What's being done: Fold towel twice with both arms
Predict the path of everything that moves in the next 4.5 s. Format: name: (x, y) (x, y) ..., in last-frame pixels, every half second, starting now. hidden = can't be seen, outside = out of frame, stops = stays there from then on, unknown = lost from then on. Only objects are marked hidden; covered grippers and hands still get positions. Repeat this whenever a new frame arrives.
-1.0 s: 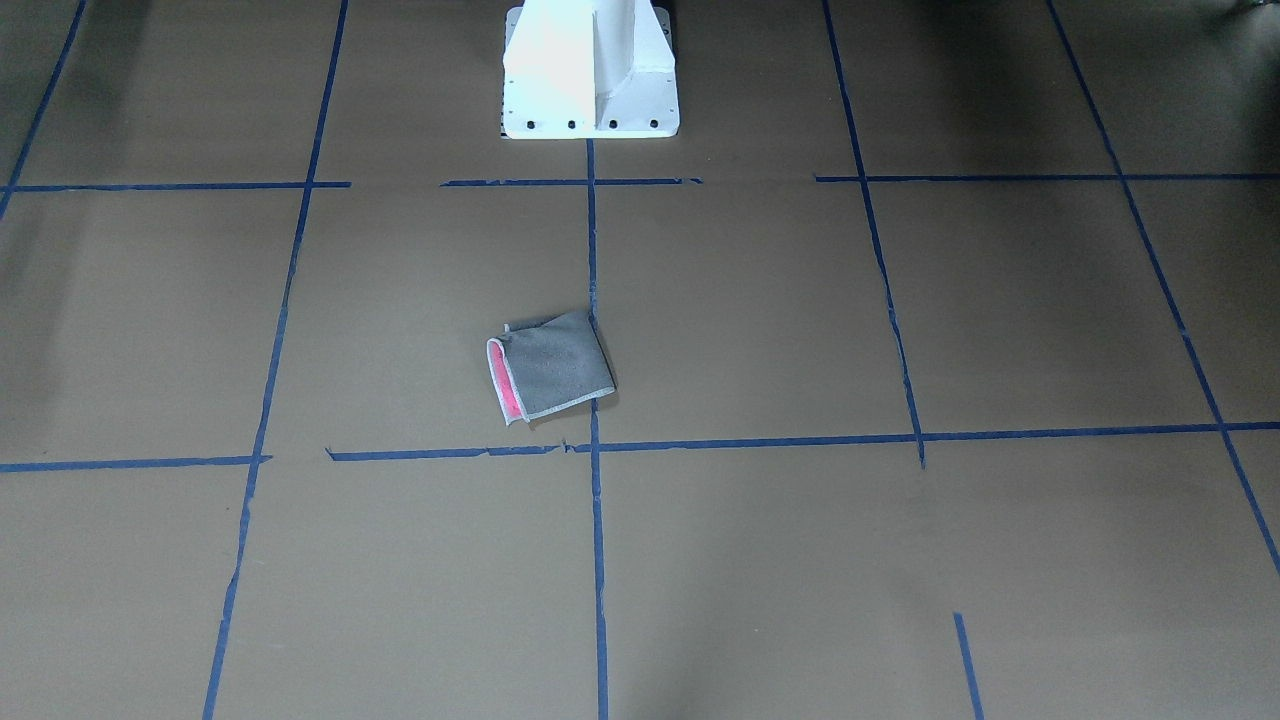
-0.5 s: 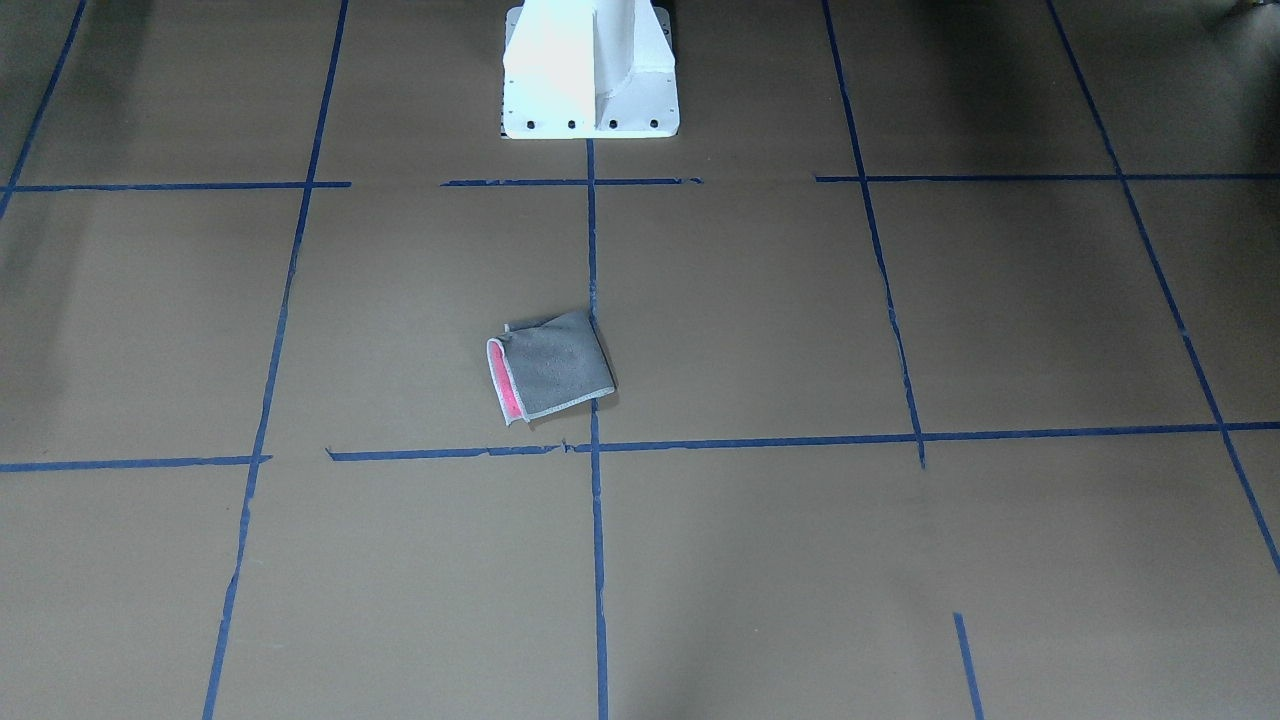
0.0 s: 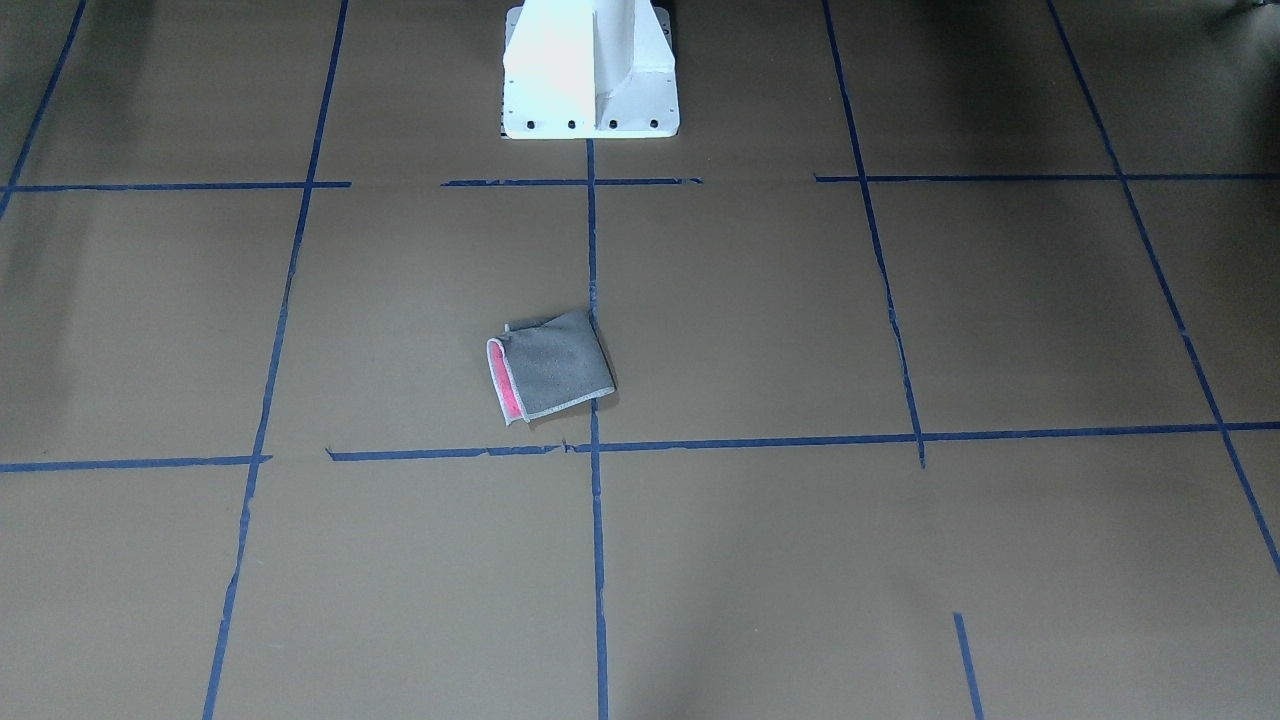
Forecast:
metal reacher tool with white claws: hidden hidden hidden hidden hidden hidden hidden (434, 544) (365, 639) (316, 706)

